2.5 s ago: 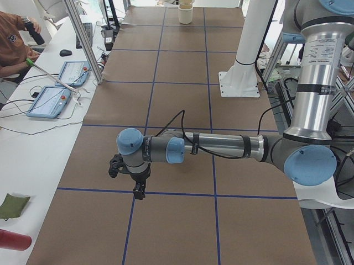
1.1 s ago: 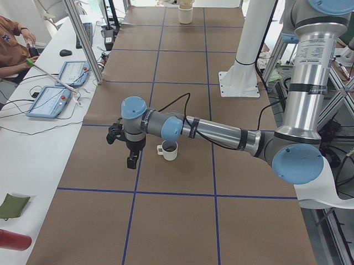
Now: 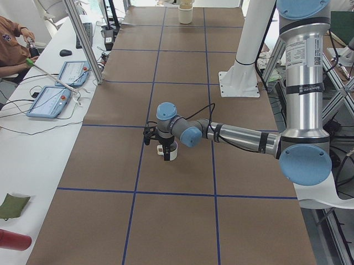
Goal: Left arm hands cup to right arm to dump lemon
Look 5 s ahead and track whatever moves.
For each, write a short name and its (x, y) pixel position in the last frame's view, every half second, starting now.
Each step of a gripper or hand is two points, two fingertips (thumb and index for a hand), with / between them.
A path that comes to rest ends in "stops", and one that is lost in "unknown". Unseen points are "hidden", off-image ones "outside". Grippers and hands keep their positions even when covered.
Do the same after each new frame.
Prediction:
white mug: (169, 151) (165, 144) (162, 138) (158, 131) (148, 111) (144, 97) (142, 86) (140, 75) (139, 64) (142, 60) (148, 58)
black bottle: (33, 51) (32, 50) (31, 50) (29, 49) (29, 49) (17, 34) (17, 35) (26, 45) (33, 53) stops
human hand on the left: (33, 57)/(38, 57) (32, 56)/(38, 56) (32, 55)/(38, 55) (32, 54)/(38, 55) (32, 54)/(38, 55) (18, 32)/(25, 37) (17, 33)/(24, 37) (25, 47)/(31, 49) (32, 59)/(37, 59) stops
robot's left gripper: (166, 159)/(165, 145) (169, 161)/(169, 147) (169, 154)/(169, 153) (161, 137)/(161, 136) (148, 112)/(148, 111) (145, 101)/(145, 100) (146, 84)/(145, 83) (143, 70)/(143, 70) (142, 65)/(141, 64) (145, 60)/(145, 59) (150, 57)/(150, 57)
robot's right gripper: (176, 4)/outside (176, 3)/outside (175, 3)/outside (171, 3)/outside (163, 11)/(163, 8) (156, 28)/(154, 24) (156, 34)/(152, 31) (159, 44)/(154, 40) (164, 53)/(160, 46) (167, 57)/(162, 50) (166, 59)/(162, 50)

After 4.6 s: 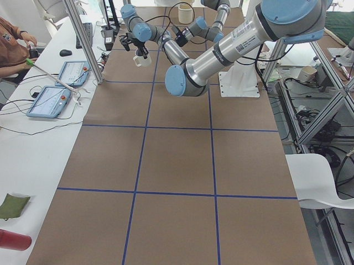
white mug: (143, 59) (149, 58) (154, 57) (157, 56) (157, 55) (159, 55) (160, 54) hidden hidden hidden hidden
black bottle: (33, 53) (31, 53) (32, 46) (48, 28) (92, 31) (94, 33) stops
human hand on the right: (28, 43)/(33, 46) (27, 45)/(31, 47) (28, 39)/(33, 42) (45, 24)/(51, 27) (83, 27)/(88, 30) (66, 31)/(71, 35) (52, 37)/(57, 40) (46, 44)/(50, 48) (39, 52)/(43, 55) (34, 57)/(38, 60) (34, 57)/(38, 60)
robot's left gripper: (146, 59)/(146, 58) (152, 57)/(152, 57) (157, 56)/(157, 56) (160, 55)/(160, 55) (160, 54)/(160, 54) (164, 53)/(163, 53) (166, 53)/(165, 52) (168, 53)/(165, 49) (161, 52)/(155, 43) (151, 64)/(146, 55) (148, 70)/(144, 61)
robot's right gripper: (167, 58)/(162, 50) (166, 59)/(162, 50) (165, 59)/(161, 50) (165, 59)/(160, 51) (165, 59)/(160, 51) (164, 59)/(160, 50) (164, 59)/(160, 50) (164, 58)/(160, 51) (163, 56)/(159, 49) (157, 45)/(155, 38) (162, 33)/(160, 26)

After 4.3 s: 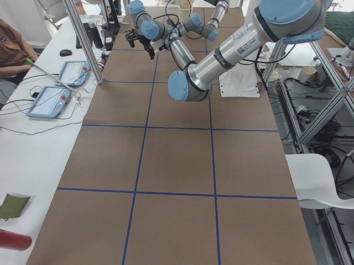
white mug: hidden hidden hidden (177, 10) (181, 7) (185, 3) (186, 3) (186, 2) (187, 2) (187, 1) hidden
robot's left gripper: (153, 59)/(147, 50) (149, 69)/(144, 60) (149, 71)/(145, 62) (150, 73)/(146, 63) (150, 72)/(146, 62) (149, 71)/(145, 62) (148, 71)/(144, 61) (147, 70)/(144, 60) (146, 69)/(143, 59) stops
robot's right gripper: (159, 49)/(156, 42) (159, 36)/(157, 29) (171, 24)/(168, 18) (180, 15)/(178, 11) (186, 8)/(184, 5) (187, 5)/(186, 5) (187, 2)/(187, 6) outside/(187, 6) outside/(187, 6) outside/(185, 4) outside/(185, 2)

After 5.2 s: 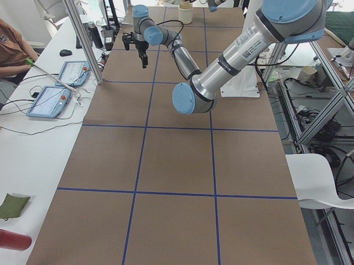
robot's right gripper: outside/(185, 1) outside outside outside outside outside outside/(184, 1) outside outside outside (146, 15)/(144, 8)

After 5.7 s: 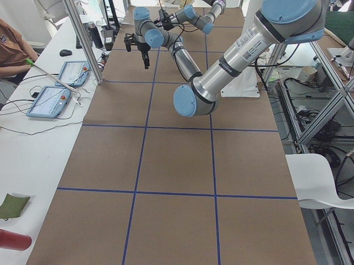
white mug: hidden hidden (154, 44) (154, 45) (155, 45) (155, 45) (155, 45) (155, 45) (153, 46) (141, 48) (129, 51)
robot's left gripper: (147, 68)/(144, 58) (153, 61)/(150, 50) (159, 51)/(154, 39) (159, 48)/(154, 36) (158, 48)/(153, 36) (158, 49)/(154, 39) (158, 48)/(155, 41) (159, 47)/(157, 43) (158, 46)/(157, 45) (157, 46)/(157, 45) (143, 48)/(143, 48)
robot's right gripper: (151, 39)/(149, 30) (153, 46)/(151, 37) (154, 49)/(152, 39) (155, 49)/(152, 39) stops

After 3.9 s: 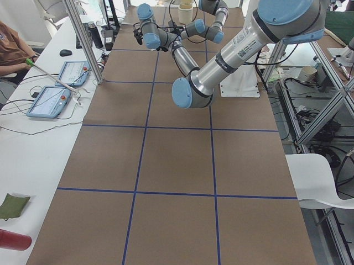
white mug: (155, 45) (143, 48) (131, 51) (119, 53) (108, 69) (111, 96) (125, 117) (143, 133) (159, 148) (167, 150) (168, 151)
robot's left gripper: (158, 47)/(157, 45) (157, 46)/(157, 45) (147, 48)/(146, 47) (125, 55)/(125, 55) (108, 72)/(108, 71) (107, 97)/(107, 97) (129, 126)/(129, 125) (148, 146)/(148, 146) (159, 151)/(159, 150) (165, 154)/(165, 153) (167, 155)/(168, 146)
robot's right gripper: (156, 49)/(154, 39) (157, 50)/(155, 38) (157, 50)/(155, 38) (155, 48)/(153, 37) (145, 35)/(142, 27) (145, 17)/(143, 12) (153, 9)/(151, 4) (163, 7)/(161, 1) (170, 7)/(168, 2) (173, 8)/(171, 3) (173, 8)/(172, 3)

